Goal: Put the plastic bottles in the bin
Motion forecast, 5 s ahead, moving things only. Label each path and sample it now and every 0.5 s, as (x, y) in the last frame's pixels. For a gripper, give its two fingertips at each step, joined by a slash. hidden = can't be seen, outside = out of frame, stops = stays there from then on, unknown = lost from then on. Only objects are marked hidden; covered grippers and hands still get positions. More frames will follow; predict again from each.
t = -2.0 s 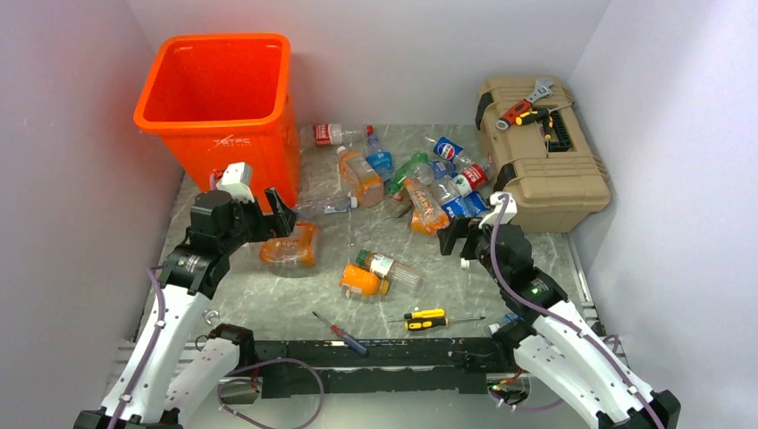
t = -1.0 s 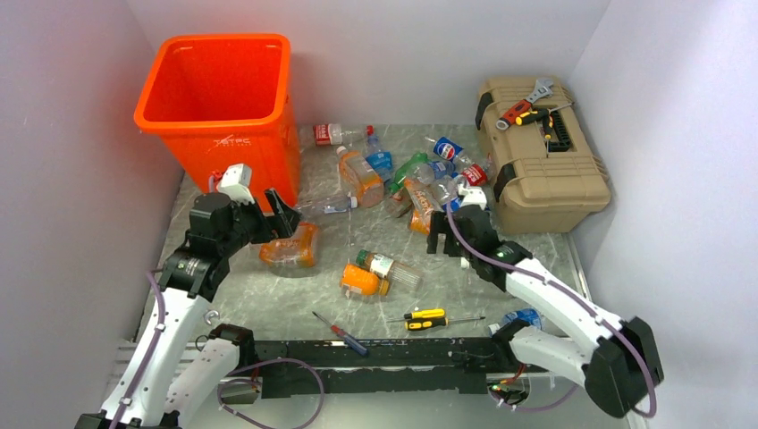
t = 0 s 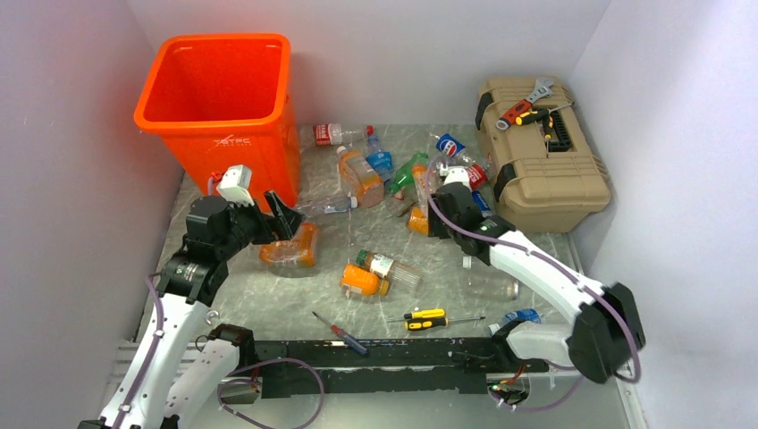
crushed bottle with orange label: (424, 196) (388, 226) (375, 254) (374, 256) (374, 257) (378, 253) (390, 242) (372, 199) (283, 84) (195, 50) hidden
robot's left gripper: (273, 217)/(302, 215) (296, 208)/(322, 214) (333, 209)/(345, 244) (361, 220)/(360, 262) (374, 239)/(366, 276) (374, 254)/(370, 271) (378, 238)/(377, 256) (364, 208)/(370, 225) (281, 78)/(301, 83) (192, 53)/(209, 47) (197, 58)/(233, 46)
robot's right gripper: (431, 223)/(446, 221) (406, 256)/(417, 249) (398, 278)/(407, 271) (398, 280)/(407, 273) (396, 283)/(405, 275) (391, 284)/(407, 267) (402, 262)/(422, 241) (461, 230)/(487, 216) (427, 242)/(458, 239) (416, 254)/(443, 249) (412, 261)/(439, 254)

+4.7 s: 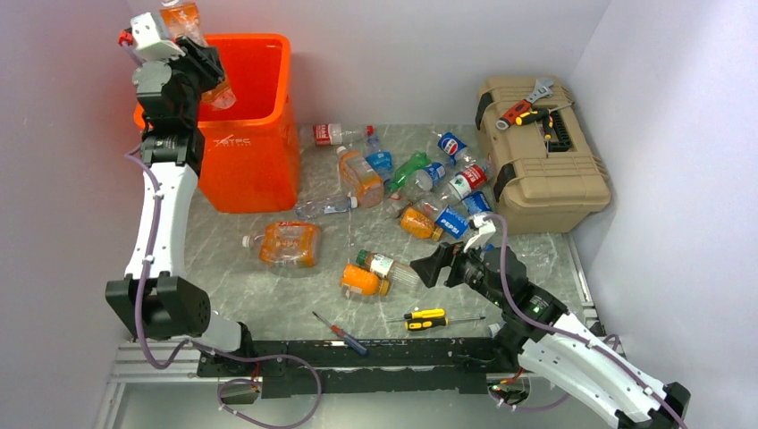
clear bottle with green cap: (390, 269) (390, 269) (390, 269) (390, 269) (390, 269) (389, 270) (391, 267) (390, 245) (386, 224) (381, 222) (368, 215)
robot's left gripper: (197, 54)/(215, 48) (193, 52)/(230, 41) (283, 105)/(323, 116) (301, 210)/(333, 219) (302, 211)/(332, 220) (303, 214)/(333, 222) (303, 214)/(333, 222) (301, 211)/(331, 219) (327, 183)/(346, 191) (357, 190)/(369, 196) (367, 197)/(373, 201)
robot's right gripper: (412, 261)/(439, 254) (412, 263)/(439, 257) (412, 249)/(443, 243) (405, 257)/(435, 250) (388, 281)/(414, 265) (390, 284)/(415, 267) (392, 288)/(412, 274) (388, 260)/(405, 250) (385, 256)/(396, 244) (375, 249)/(384, 236) (371, 251)/(381, 238)

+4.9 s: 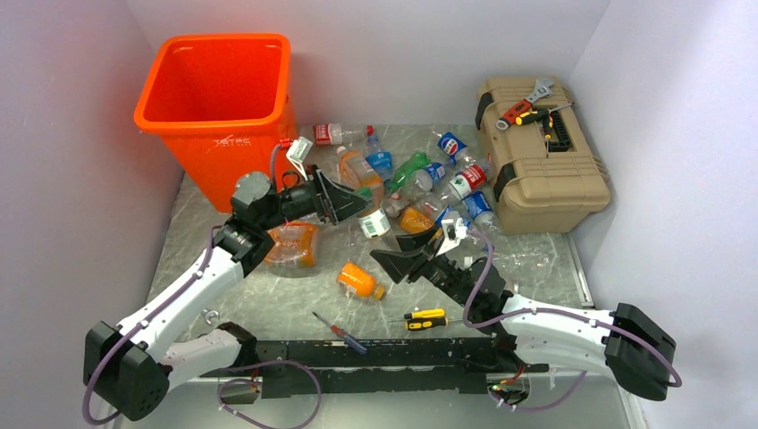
clear bottle with green cap: (378, 224) (346, 193) (313, 162) (229, 101) hidden hidden hidden hidden hidden hidden hidden
robot's left gripper: (364, 196)/(373, 202) (369, 199)/(374, 203) (304, 135)/(319, 142) (224, 43)/(246, 43) (181, 88)/(197, 81) (164, 91)/(205, 75) (297, 122)/(332, 137) (313, 222)/(338, 238) (316, 234)/(341, 247) (322, 234)/(349, 245) (291, 217)/(323, 224)
robot's right gripper: (372, 251)/(381, 238) (366, 255)/(383, 234) (391, 247)/(417, 227) (403, 249)/(434, 242) (400, 264)/(430, 257) (402, 263)/(433, 255) (383, 270)/(413, 254) (370, 303)/(395, 282) (375, 287)/(400, 276) (375, 274)/(406, 273) (362, 272)/(388, 291)

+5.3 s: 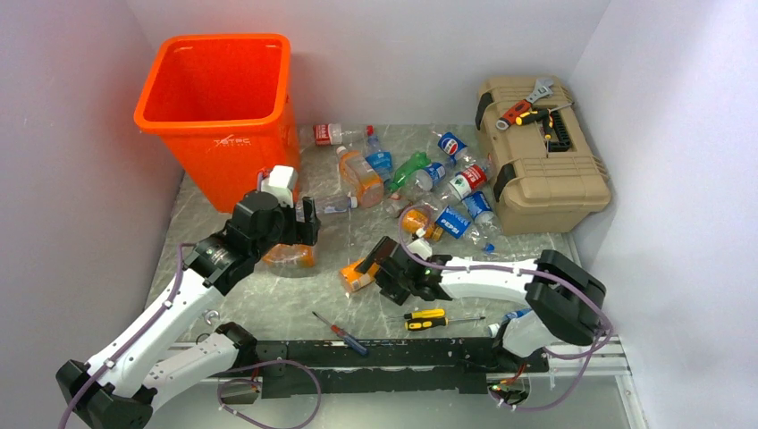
short bright orange bottle: (361, 275) (361, 276) (371, 278) (376, 279) (374, 271) (373, 268) (357, 235) (267, 96) hidden hidden hidden
robot's left gripper: (286, 216)/(319, 222) (285, 218)/(318, 224) (288, 218)/(320, 225) (332, 216)/(352, 233) (359, 232)/(370, 246) (374, 249)/(379, 257) (364, 243)/(371, 250) (253, 73)/(276, 79) (203, 60)/(222, 59) (209, 78)/(226, 76) (197, 87)/(238, 80)
robot's right gripper: (358, 267)/(382, 289) (351, 265)/(369, 280) (357, 274)/(379, 271) (365, 292)/(384, 273) (361, 279)/(381, 260) (359, 279)/(380, 259) (354, 282)/(384, 256) (367, 275)/(395, 250) (371, 277)/(404, 258) (377, 285)/(410, 265) (378, 284)/(412, 264)

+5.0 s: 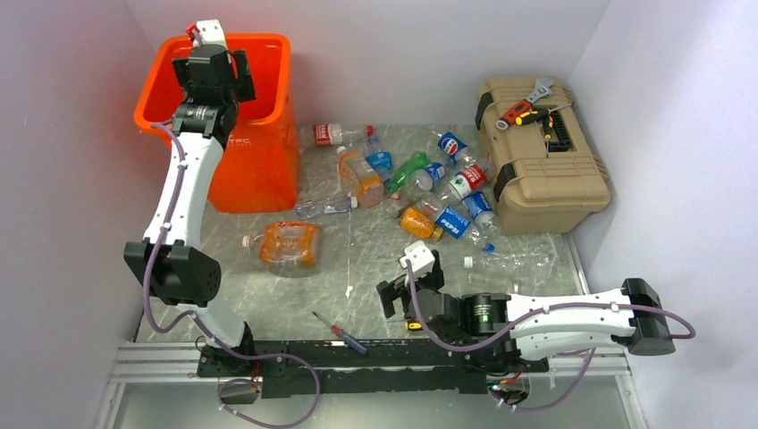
large Pepsi bottle: (455, 223) (455, 223) (455, 223) (455, 223) (455, 223) (455, 223) (454, 223) (451, 221) (448, 222) (445, 217) (435, 204)
robot's left gripper: (199, 89)/(237, 83) (225, 59)/(277, 63) (324, 190)/(353, 215) (313, 222)/(342, 243) (303, 217)/(335, 236) (305, 220)/(336, 238) (305, 221)/(337, 239) (307, 223)/(338, 241) (306, 223)/(337, 241) (304, 223)/(336, 240) (319, 219)/(347, 238)
robot's right gripper: (378, 285)/(411, 265) (379, 273)/(414, 255) (405, 243)/(440, 240) (439, 230)/(474, 237) (449, 223)/(481, 234) (451, 233)/(483, 246) (434, 208)/(467, 211) (433, 215)/(461, 215) (429, 219)/(459, 218) (433, 219)/(452, 219) (437, 186)/(451, 189)

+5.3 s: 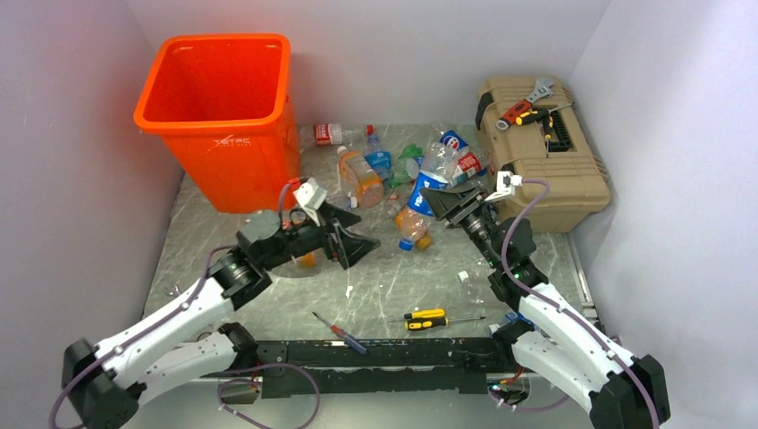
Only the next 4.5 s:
large Pepsi bottle: (426, 196) (406, 198) (409, 194) (391, 174) (377, 233) (378, 257) (383, 261) (384, 260) (404, 237) (416, 223)
robot's left gripper: (360, 218)/(379, 240) (384, 230)/(395, 251) (392, 247)/(394, 255) (369, 224)/(374, 234) (321, 233)/(323, 246) (338, 227)/(332, 236) (348, 215)/(342, 223) (349, 215)/(343, 222) (349, 198)/(340, 228) (353, 185)/(379, 220)
robot's right gripper: (421, 188)/(429, 190) (402, 194)/(405, 192) (406, 190)/(408, 188) (409, 202)/(426, 192) (454, 208)/(485, 189) (394, 244)/(416, 226) (376, 269)/(399, 251) (375, 269)/(397, 251) (393, 258)/(409, 245) (410, 241)/(426, 231)

